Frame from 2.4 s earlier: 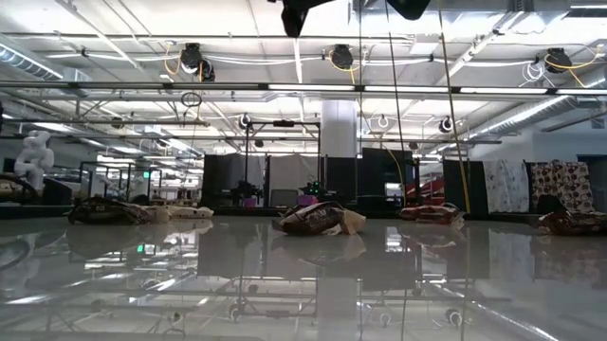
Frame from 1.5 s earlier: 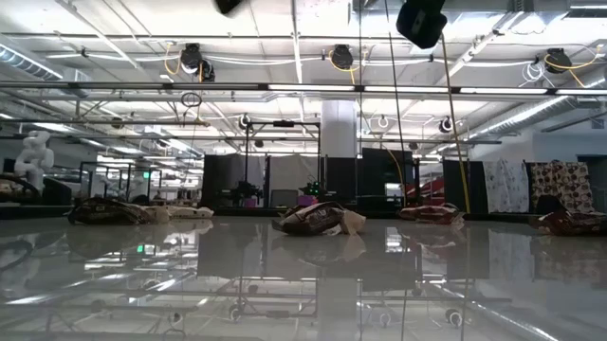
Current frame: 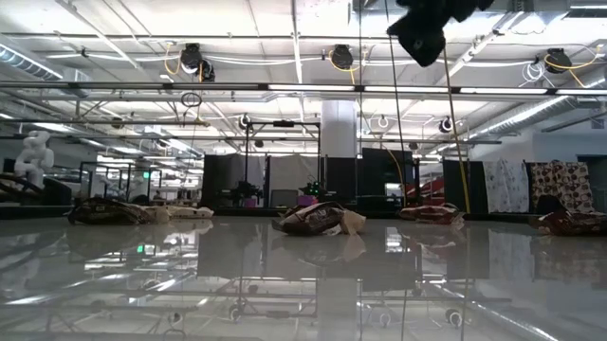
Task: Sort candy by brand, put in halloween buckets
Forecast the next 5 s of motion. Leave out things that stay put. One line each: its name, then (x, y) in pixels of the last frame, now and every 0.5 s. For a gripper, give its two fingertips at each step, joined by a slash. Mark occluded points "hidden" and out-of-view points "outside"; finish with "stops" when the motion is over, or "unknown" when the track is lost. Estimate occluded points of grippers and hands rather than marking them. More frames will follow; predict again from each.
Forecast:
reddish-brown candy packet: (433, 213) (433, 213) (433, 213) (433, 213) (434, 212) (368, 147) (340, 109) (336, 102) (335, 106) (333, 110) hidden
robot's left gripper: outside (163, 25)/(164, 21) (237, 92)/(237, 80) (288, 79)/(285, 62) (293, 97)/(293, 79) (308, 71)/(305, 50) (319, 78)/(316, 64) (333, 82)/(328, 63) (331, 75)/(330, 74) (330, 81)/(330, 81) (296, 56)/(296, 56)
robot's right gripper: (397, 9)/(387, 34) (407, 126)/(414, 130) (415, 194)/(426, 195) (418, 205)/(431, 205) (426, 220)/(429, 219) (354, 148)/(354, 148) (330, 97)/(330, 97) (327, 94)/(327, 95) (326, 98)/(326, 98) (324, 88)/(326, 105) (335, 101)/(341, 126)

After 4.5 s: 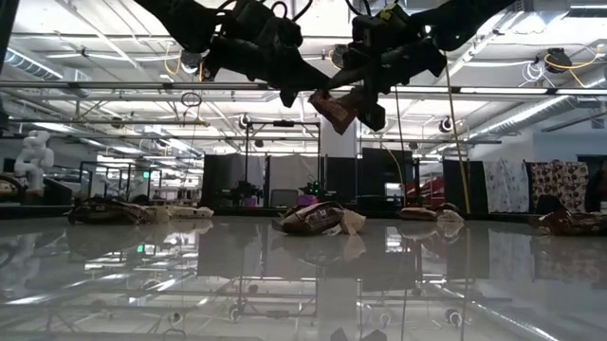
robot's left gripper: (330, 81)/(330, 81) (296, 56)/(296, 56) outside outside outside outside (77, 46)/(48, 19) (214, 60)/(213, 48) (224, 63)/(225, 51) (226, 69)/(228, 58) (229, 67)/(230, 56)
robot's right gripper: (324, 88)/(326, 105) (335, 101)/(341, 126) (337, 102)/(339, 125) (330, 87)/(331, 115) (327, 37)/(333, 80) (334, 38)/(345, 82) (384, 76)/(393, 113) (468, 142)/(473, 153) (513, 212)/(531, 211) (525, 215)/(538, 214) (538, 227)/(549, 225)

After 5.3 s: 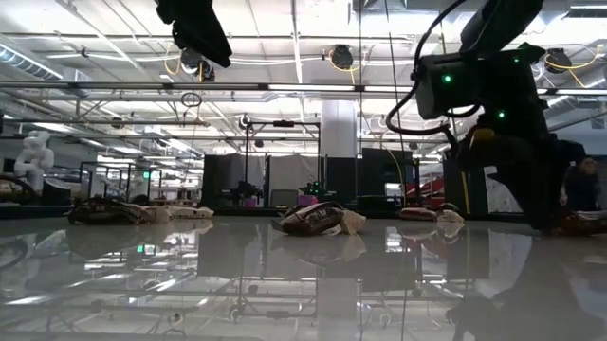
long brown candy packet: (575, 224) (517, 211) (394, 129) (322, 59) (304, 37) (302, 39) (262, 26) hidden hidden hidden hidden
robot's left gripper: (229, 66)/(230, 56) (236, 61)/(238, 50) (255, 37)/(256, 21) (299, 21)/(301, 0) (308, 14)/outside (309, 5)/(309, 3) outside outside outside outside outside
robot's right gripper: (544, 229)/(547, 229) (483, 196)/(483, 196) (377, 96)/(377, 96) (310, 11)/(310, 11) (306, 0)/(306, 0) outside (326, 19)/(328, 32) (313, 45)/(318, 59) (307, 50)/(313, 65) (324, 64)/(328, 77) (335, 96)/(336, 103)

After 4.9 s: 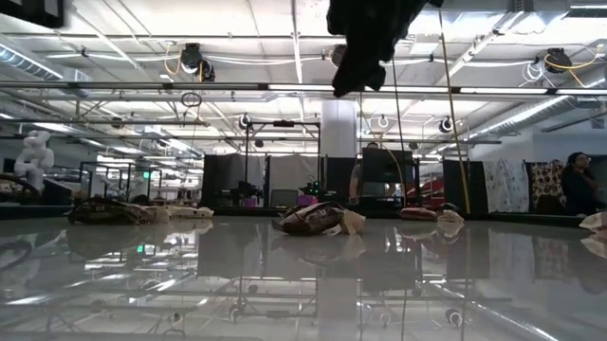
robot's left gripper: outside (211, 117)/(215, 104) (194, 181)/(200, 182) (187, 180)/(193, 184) (191, 118)/(201, 115) (186, 118)/(195, 115) (186, 118)/(195, 115) (189, 117)/(196, 114) (190, 117)/(199, 113) (190, 117)/(199, 113) (195, 114)/(204, 110)
robot's right gripper: (334, 90)/(335, 97) (340, 121)/(343, 125) (331, 141)/(338, 147) (322, 137)/(329, 143) (290, 174)/(298, 180) (289, 201)/(298, 205) (297, 197)/(304, 199) (382, 189)/(388, 188) (394, 198)/(407, 195) (397, 206)/(408, 199) (404, 201)/(409, 194)

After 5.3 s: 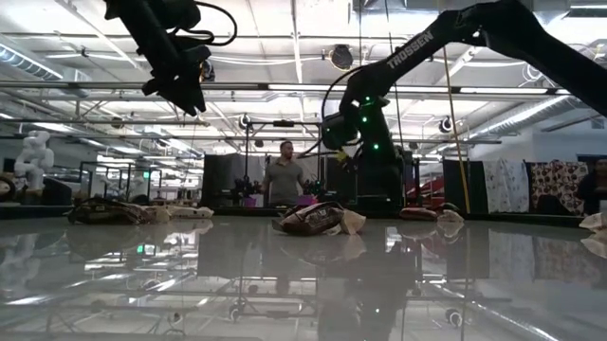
dark brown candy packet: (417, 214) (417, 214) (417, 214) (374, 170) (331, 127) (288, 83) (291, 83) (293, 82) (295, 80) (289, 84) (268, 141)
robot's left gripper: (196, 114)/(204, 110) (195, 114)/(204, 110) (195, 115)/(203, 110) (200, 112)/(208, 107) (239, 107)/(244, 94) (260, 84)/(266, 69) (278, 77)/(283, 60) (277, 81)/(282, 64) (278, 78)/(280, 70) (279, 73)/(279, 73) (280, 70)/(280, 70)
robot's right gripper: (400, 206)/(401, 198) (404, 218)/(403, 209) (401, 216)/(401, 213) (396, 194)/(396, 194) (313, 99)/(313, 99) (284, 66)/(284, 66) (289, 68)/(289, 68) (285, 64)/(285, 64) (285, 64)/(285, 64) (284, 63)/(284, 63) (286, 61)/(290, 72)

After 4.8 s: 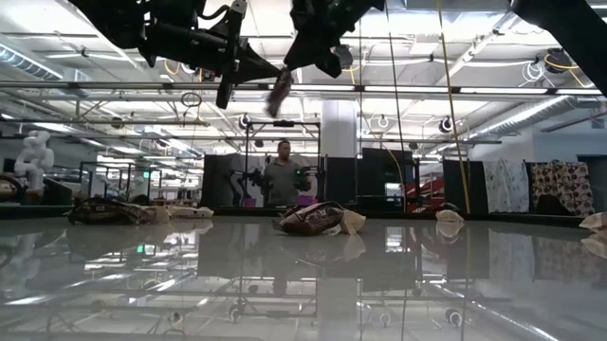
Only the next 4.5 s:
dark brown candy packet: (279, 93) (251, 212) (251, 212) (251, 212) (251, 212) (246, 208) (221, 179) (165, 96) hidden hidden
robot's left gripper: (280, 71)/(280, 71) (269, 101)/(269, 101) (224, 190)/(229, 189) (213, 219)/(228, 221) (229, 219)/(246, 220) (224, 222)/(232, 224) (207, 188)/(207, 188) (100, 50)/(100, 48) outside outside
robot's right gripper: (285, 63)/(287, 68) (297, 66)/(302, 81) (300, 66)/(305, 82) (300, 66)/(305, 82) (299, 66)/(304, 82) (298, 66)/(303, 81) (299, 67)/(302, 81) (296, 73)/(297, 85) (293, 84)/(293, 95) (291, 84)/(291, 95)

